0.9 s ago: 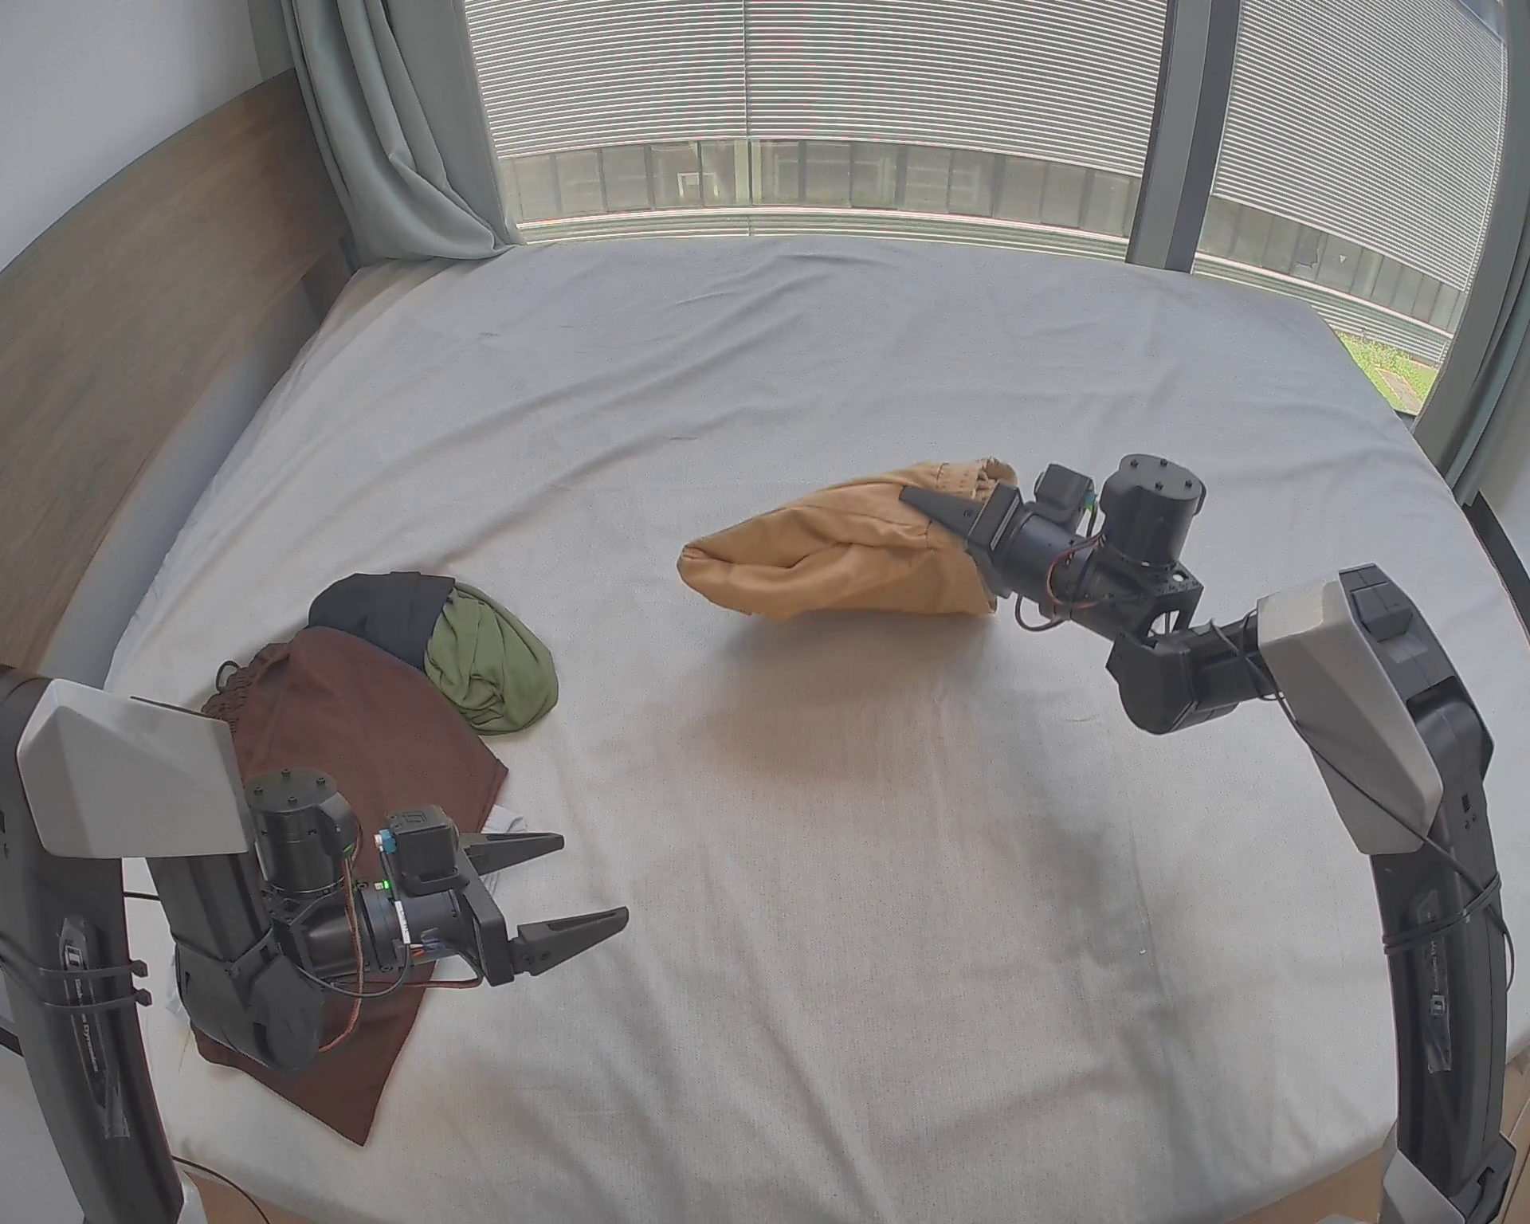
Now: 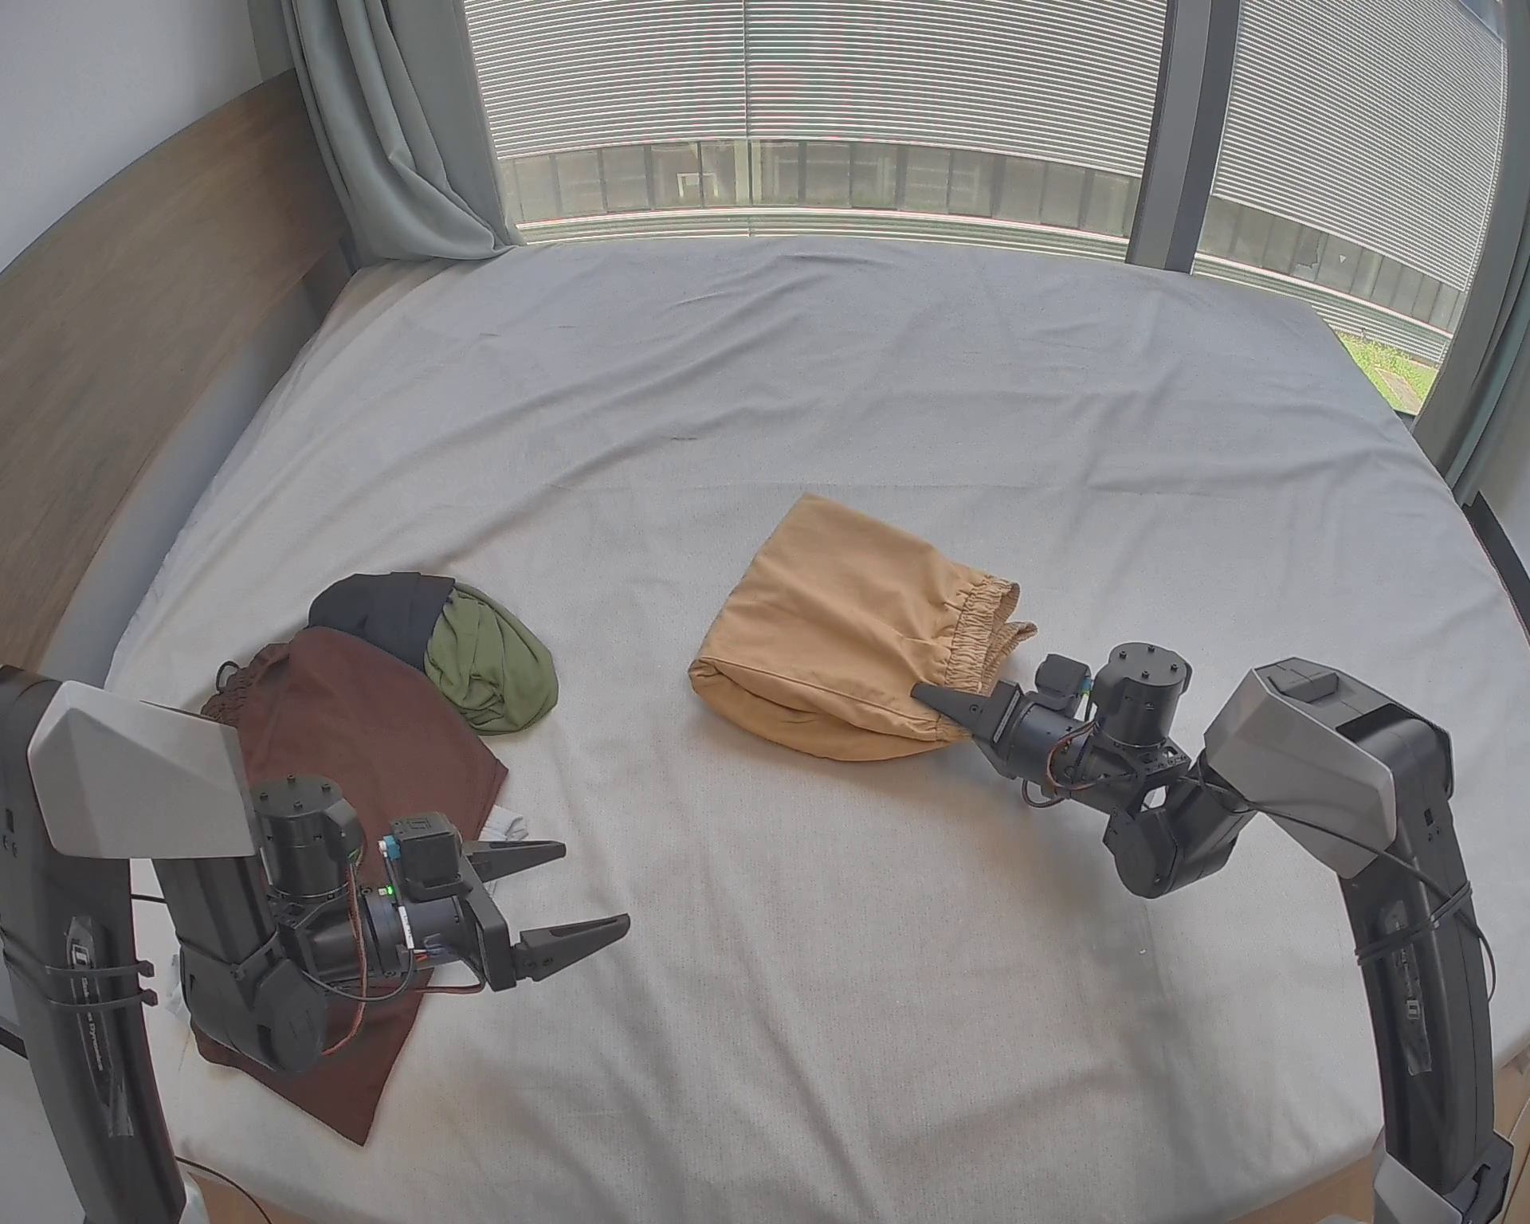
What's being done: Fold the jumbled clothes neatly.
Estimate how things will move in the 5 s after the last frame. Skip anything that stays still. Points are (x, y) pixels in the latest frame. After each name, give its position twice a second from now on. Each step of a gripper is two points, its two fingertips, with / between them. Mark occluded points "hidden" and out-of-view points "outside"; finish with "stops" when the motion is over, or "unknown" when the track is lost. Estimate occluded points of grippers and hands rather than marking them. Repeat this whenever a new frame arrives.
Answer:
robot's left gripper: (565, 852)/(626, 924) (567, 853)/(627, 923) (563, 845)/(623, 915) (560, 840)/(620, 909) (560, 841)/(620, 910) (561, 845)/(621, 914) (564, 839)/(623, 920) (550, 854)/(602, 983) (518, 874)/(567, 1072) (418, 832)/(484, 1081) (340, 811)/(414, 1101)
robot's right gripper: (917, 688)/(925, 696) (909, 679)/(941, 715) (985, 635)/(1017, 678) (944, 586)/(976, 627) (917, 639)/(951, 674) (916, 657)/(950, 692) (938, 677)/(981, 694) (986, 767)/(1067, 720) (1072, 763)/(1151, 706) (1222, 731)/(1288, 665) (1369, 721)/(1430, 650)

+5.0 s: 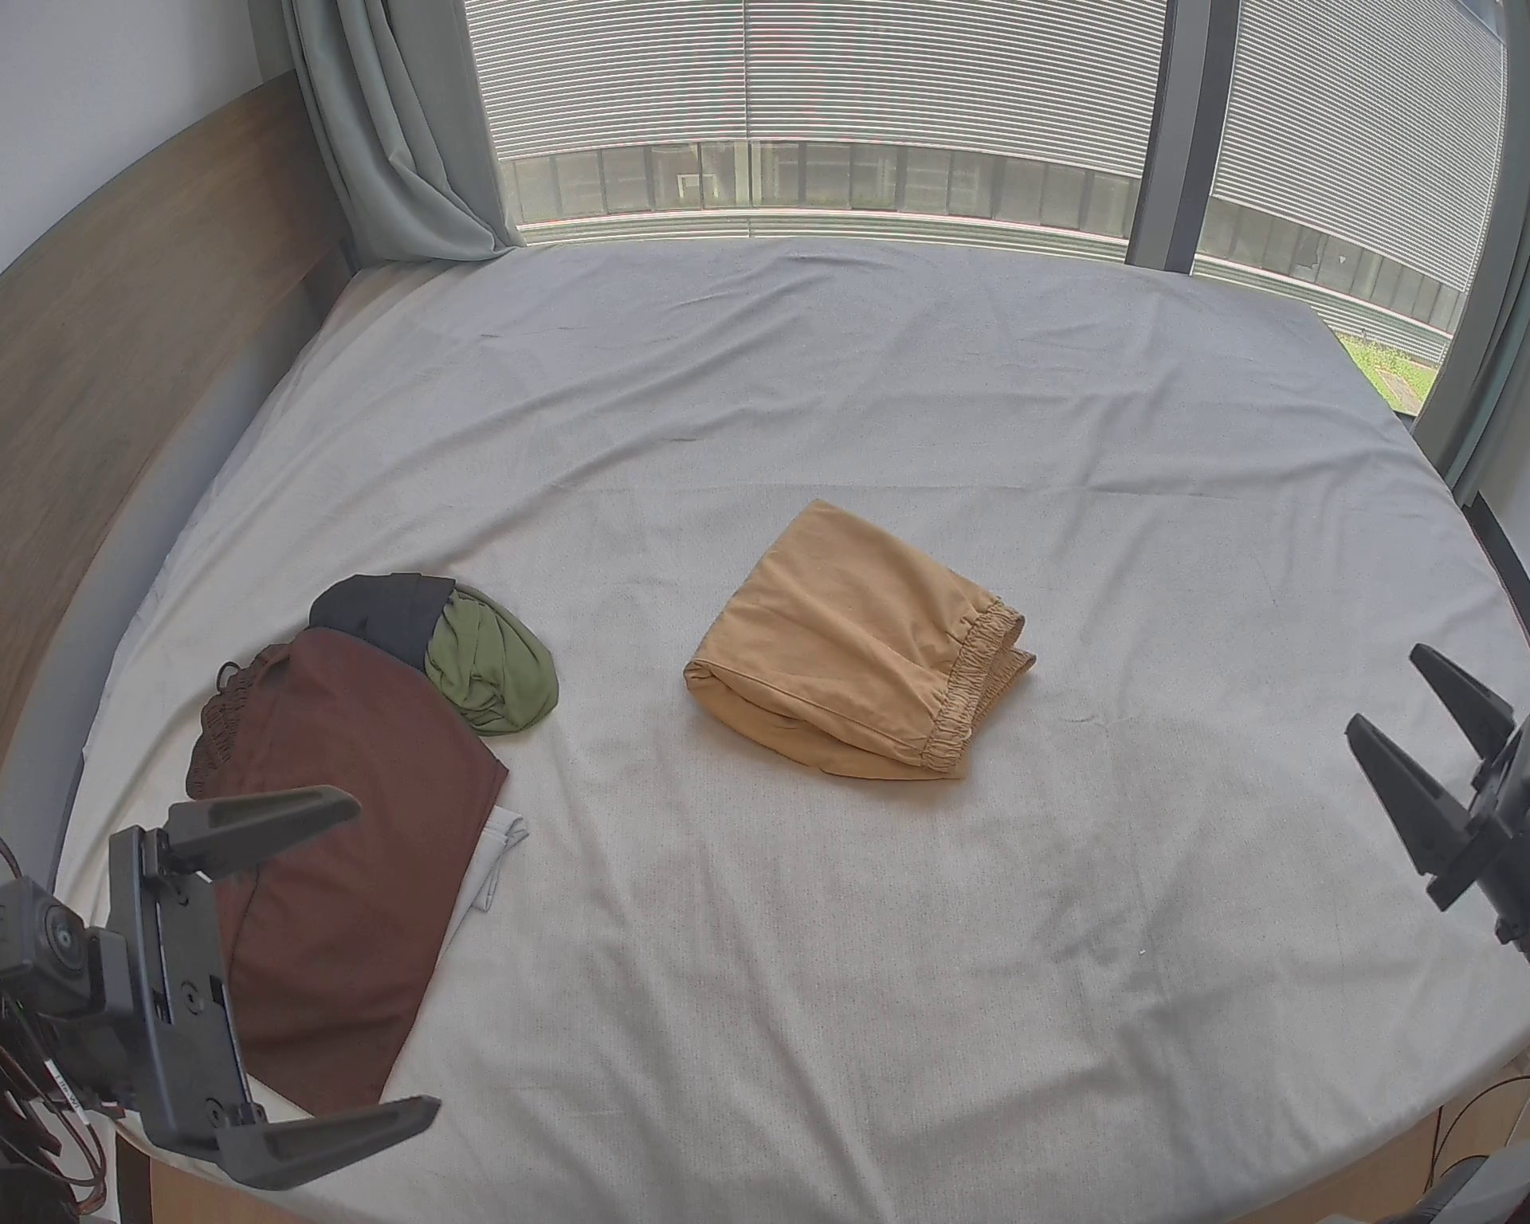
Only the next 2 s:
robot's left gripper: (344, 810)/(418, 1098) (255, 854)/(338, 1145) (161, 953)/(260, 1219) (121, 1019)/outside (123, 1032)/(243, 1177)
robot's right gripper: (1360, 721)/(1421, 649) (1456, 836)/(1516, 746) (1476, 993)/outside (1444, 1054)/(1522, 942) (1449, 1019)/outside

